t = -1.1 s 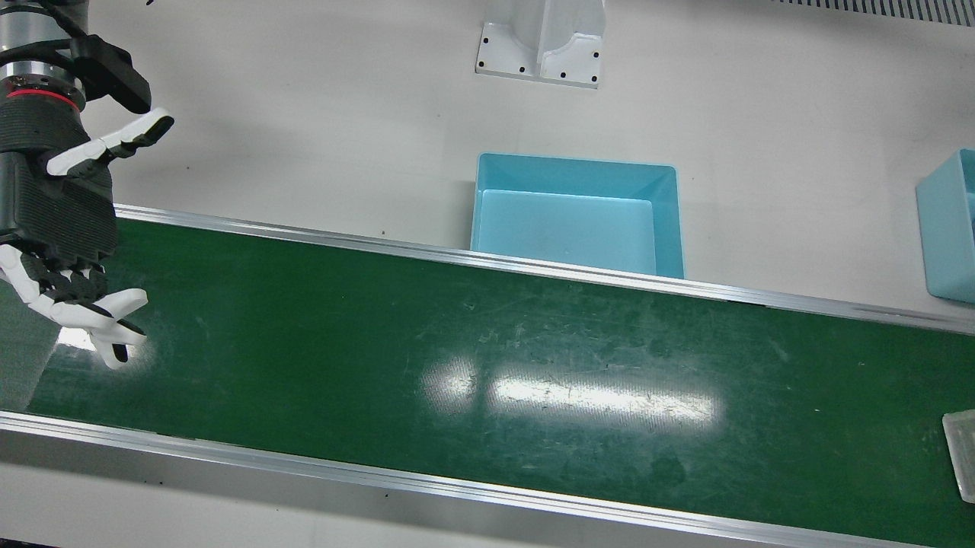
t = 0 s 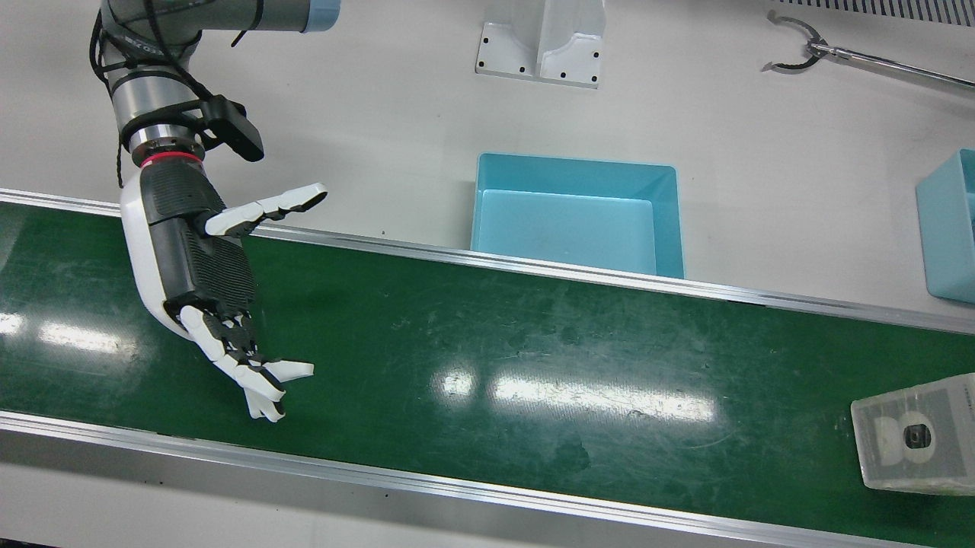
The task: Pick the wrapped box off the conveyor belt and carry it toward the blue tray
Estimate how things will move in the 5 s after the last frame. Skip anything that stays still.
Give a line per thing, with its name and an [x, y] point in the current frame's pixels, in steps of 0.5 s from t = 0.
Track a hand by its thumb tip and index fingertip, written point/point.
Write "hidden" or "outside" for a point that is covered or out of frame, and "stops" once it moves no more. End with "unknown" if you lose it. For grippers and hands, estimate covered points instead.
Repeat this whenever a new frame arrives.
plastic-wrapped white box: [919, 437] [906, 431] [893, 426] [868, 420] [830, 414] [792, 408] [752, 403] [712, 397] [672, 391] [630, 385] [587, 379]
light blue plastic tray: [951, 228] [954, 205] [957, 182] [952, 160] [941, 139] [929, 117] [929, 117] [866, 116] [749, 115] [687, 119] [689, 129]
long metal reacher tool: [861, 56] [861, 56] [861, 56] [861, 56] hidden hidden [948, 100] [903, 106] [821, 116] [778, 128] [780, 140]
five-fingered robot hand: [324, 192]/[312, 368] [363, 225]/[348, 387] [402, 259]/[383, 405] [421, 275]/[401, 430] [418, 273]/[402, 462] [416, 271]/[402, 493] [412, 265]/[396, 482] [413, 258]/[398, 471] [418, 252]/[407, 461] [428, 250]/[418, 453] [445, 253]/[431, 448]

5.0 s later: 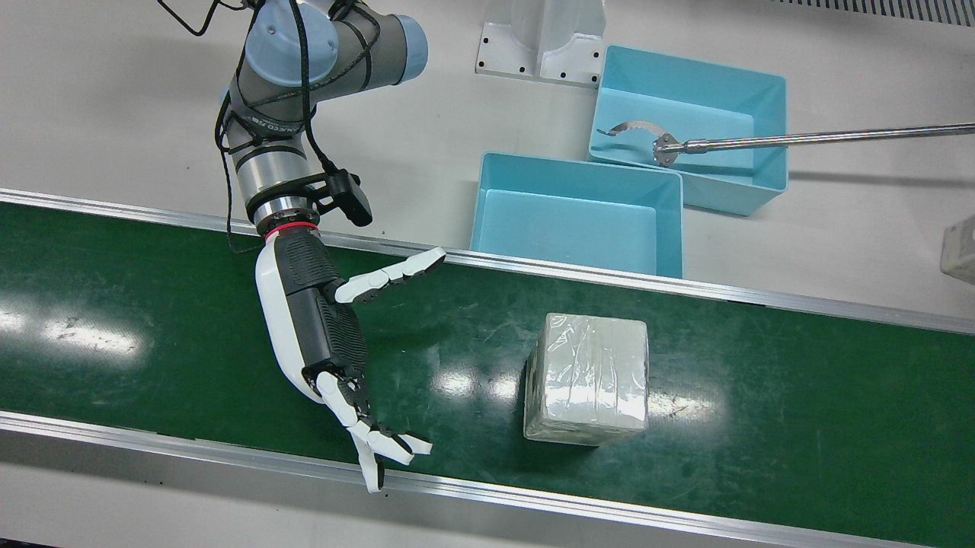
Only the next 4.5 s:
plastic-wrapped white box: [587, 379] [555, 374] [522, 369] [482, 364] [443, 359] [417, 339] [447, 266] [476, 192] [530, 152] [591, 126]
light blue plastic tray: [689, 129] [665, 126] [642, 123] [625, 119] [608, 116] [594, 113] stops
long metal reacher tool: [780, 140] [766, 134] [757, 126] [781, 97] [804, 67] [823, 45] [823, 51] stops
five-fingered robot hand: [445, 253]/[431, 448] [449, 253]/[425, 449] [452, 255]/[420, 451] [451, 265]/[418, 452] [449, 274]/[415, 453] [451, 267]/[419, 436] [469, 194]/[447, 352] [486, 122]/[475, 268] [525, 86]/[524, 220] [573, 67]/[580, 189]

